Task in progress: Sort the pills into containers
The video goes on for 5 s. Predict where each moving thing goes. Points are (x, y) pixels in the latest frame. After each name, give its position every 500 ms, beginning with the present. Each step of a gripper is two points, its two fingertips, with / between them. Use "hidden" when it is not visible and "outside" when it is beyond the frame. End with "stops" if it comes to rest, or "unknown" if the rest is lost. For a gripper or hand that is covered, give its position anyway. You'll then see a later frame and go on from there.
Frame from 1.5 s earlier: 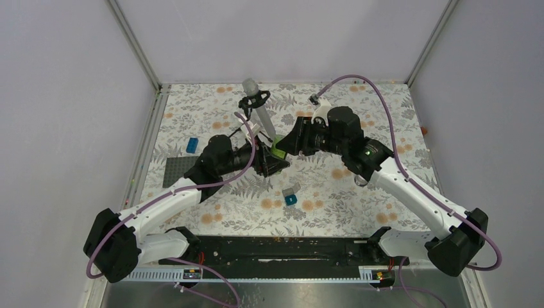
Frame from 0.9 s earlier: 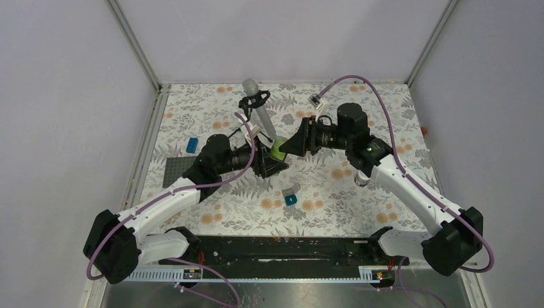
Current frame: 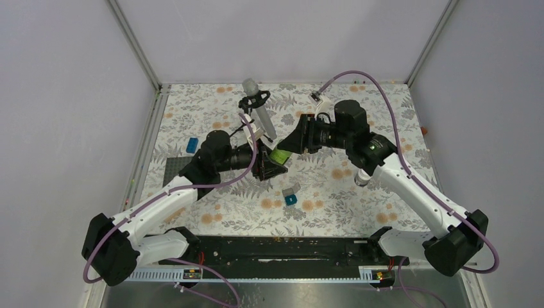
robot's left gripper: (283, 159)/(288, 168) (284, 175)/(285, 185) (280, 162)/(284, 173) (279, 159)/(284, 168) (282, 166)/(285, 177) (276, 150)/(282, 160) (278, 155)/(283, 165) (285, 168)/(286, 179) (280, 154)/(286, 164) (279, 150)/(285, 159) (283, 167)/(285, 177)
robot's right gripper: (279, 145)/(287, 144) (285, 168)/(287, 159) (278, 153)/(291, 148) (278, 149)/(284, 147) (285, 162)/(293, 148) (276, 140)/(288, 142) (280, 146)/(285, 144) (291, 165)/(296, 149) (279, 138)/(293, 138) (278, 140)/(286, 142) (284, 164)/(288, 156)

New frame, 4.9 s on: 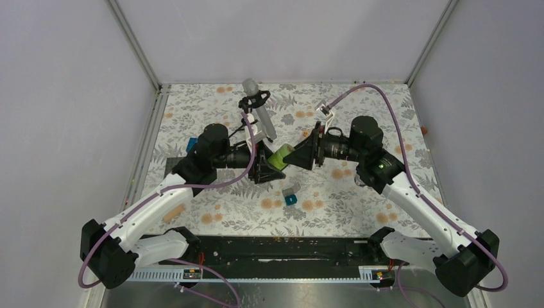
green bottle cap: (288, 151) (287, 149) (286, 147) (289, 150) (294, 160) (293, 154) (294, 152) (294, 153) (291, 148) (295, 150) hidden
robot's right gripper: (283, 159)/(288, 152) (279, 150)/(290, 144) (280, 149)/(291, 146) (284, 153)/(289, 150) (293, 173)/(295, 160) (284, 147)/(294, 146) (287, 149)/(292, 145) (292, 166)/(296, 147) (283, 144)/(290, 144) (286, 153)/(290, 147) (294, 147)/(300, 137)

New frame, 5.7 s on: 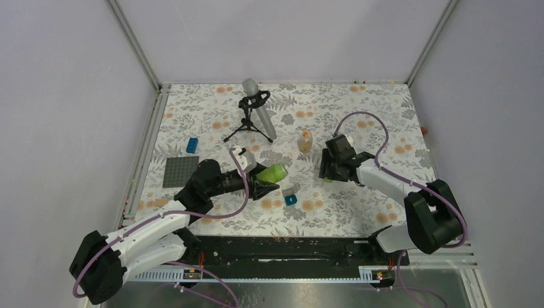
green pill bottle: (272, 174) (275, 180) (280, 187) (285, 186) (287, 187) (283, 183) (277, 175) (257, 152) (256, 143) (260, 146) (264, 152)
robot's left gripper: (275, 172)/(279, 184) (276, 179)/(280, 190) (275, 186)/(280, 197) (277, 184)/(281, 196) (275, 187)/(279, 199) (274, 187)/(278, 198) (275, 174)/(280, 186) (263, 144)/(272, 155) (262, 136)/(271, 147) (266, 139)/(273, 150) (270, 146)/(277, 158)

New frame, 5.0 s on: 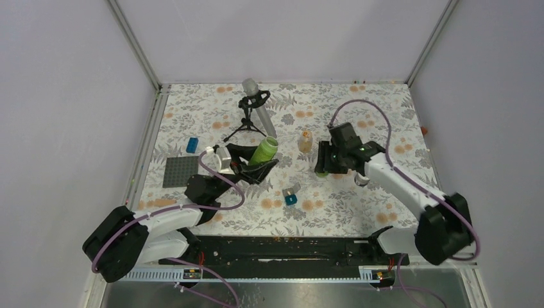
green pill bottle: (264, 151) (275, 163) (277, 167) (281, 168) (283, 171) (283, 177) (285, 173) (286, 171) (283, 167) (279, 166) (277, 171)
green bottle cap: (321, 173) (301, 150) (296, 156) (297, 160) (298, 165) (297, 172) (297, 166) (297, 164) (290, 160) (287, 158) (287, 164)
robot's left gripper: (271, 147)/(277, 158) (283, 158)/(286, 172) (287, 162)/(289, 176) (291, 164)/(292, 177) (291, 171)/(292, 184) (291, 176)/(291, 189) (294, 172)/(294, 184) (295, 173)/(294, 184) (291, 171)/(291, 183) (285, 164)/(289, 177) (286, 166)/(289, 180)
robot's right gripper: (317, 170)/(328, 171) (300, 152)/(307, 149) (295, 158)/(299, 155) (294, 164)/(299, 159) (295, 171)/(300, 165) (294, 177)/(299, 170) (293, 170)/(298, 162) (294, 171)/(299, 161) (287, 167)/(291, 158) (283, 160)/(292, 157) (280, 162)/(295, 157)

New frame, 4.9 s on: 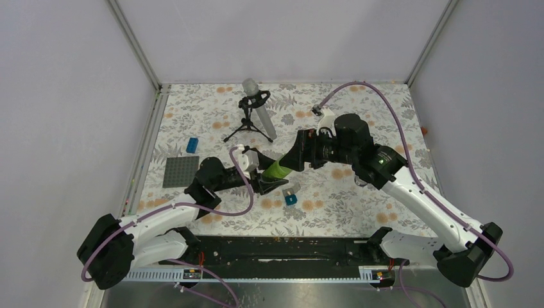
robot's left gripper: (286, 166)/(289, 179) (286, 173)/(288, 187) (286, 170)/(287, 184) (288, 172)/(289, 186) (288, 177)/(288, 191) (287, 174)/(288, 187) (290, 176)/(290, 189) (288, 176)/(289, 189) (289, 175)/(290, 188) (288, 175)/(289, 189) (285, 171)/(288, 184)
robot's right gripper: (280, 162)/(296, 157) (279, 156)/(296, 153) (287, 158)/(301, 150) (282, 173)/(292, 160) (279, 154)/(295, 151) (288, 167)/(299, 154) (291, 178)/(297, 168) (283, 160)/(296, 155) (284, 156)/(297, 153) (282, 172)/(294, 159) (280, 165)/(289, 161)

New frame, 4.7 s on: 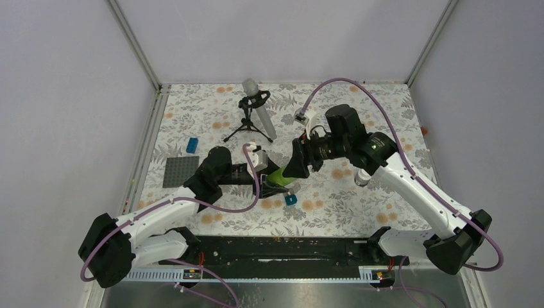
green pill bottle: (282, 176) (281, 169) (281, 173) (282, 176) (283, 173) (282, 170) (284, 171) (299, 163) (318, 156) (324, 156) (324, 156)
robot's left gripper: (288, 175)/(289, 189) (282, 168)/(286, 180) (286, 174)/(288, 186) (288, 177)/(289, 190) (288, 176)/(289, 188) (285, 172)/(288, 183) (288, 169)/(291, 182) (283, 156)/(294, 178) (240, 141)/(263, 145) (243, 165)/(263, 162) (263, 184)/(269, 182)
robot's right gripper: (283, 174)/(291, 165) (279, 158)/(289, 159) (283, 172)/(295, 160) (288, 180)/(294, 171) (288, 175)/(294, 167) (283, 165)/(292, 163) (279, 163)/(295, 160) (285, 161)/(296, 159) (325, 145)/(339, 146) (318, 148)/(334, 149) (319, 148)/(336, 148)

